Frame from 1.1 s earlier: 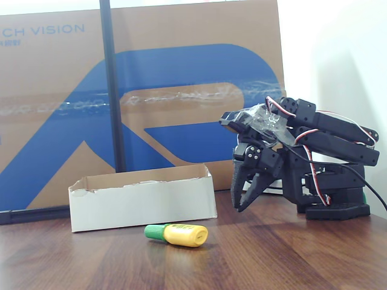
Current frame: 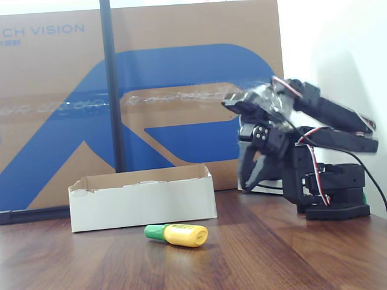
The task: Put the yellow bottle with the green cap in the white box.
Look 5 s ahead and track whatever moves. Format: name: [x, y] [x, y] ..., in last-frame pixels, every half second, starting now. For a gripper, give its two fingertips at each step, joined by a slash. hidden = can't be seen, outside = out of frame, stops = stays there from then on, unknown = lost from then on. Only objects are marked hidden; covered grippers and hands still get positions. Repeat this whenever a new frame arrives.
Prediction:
yellow bottle with green cap: [178, 235] [178, 235] [178, 235] [178, 235] [178, 235] [178, 235] [177, 235] [176, 228] [175, 198] [173, 169] [173, 157]
black robot gripper: [244, 189]/[247, 192] [236, 190]/[240, 194] [228, 191]/[232, 195] [200, 185]/[211, 190] [176, 190]/[195, 195] [173, 218]/[198, 221] [176, 233]/[202, 233] [179, 234]/[204, 231] [172, 208]/[192, 209] [165, 183]/[180, 188] [161, 172]/[173, 179]

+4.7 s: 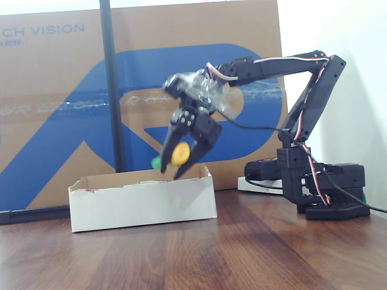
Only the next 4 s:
black robot gripper: [162, 173]/[175, 179] [161, 171]/[172, 178] [158, 169]/[170, 178] [151, 165]/[171, 179] [153, 167]/[173, 180] [166, 169]/[177, 177] [184, 168]/[187, 173] [200, 179]/[201, 183] [215, 194]/[216, 198]

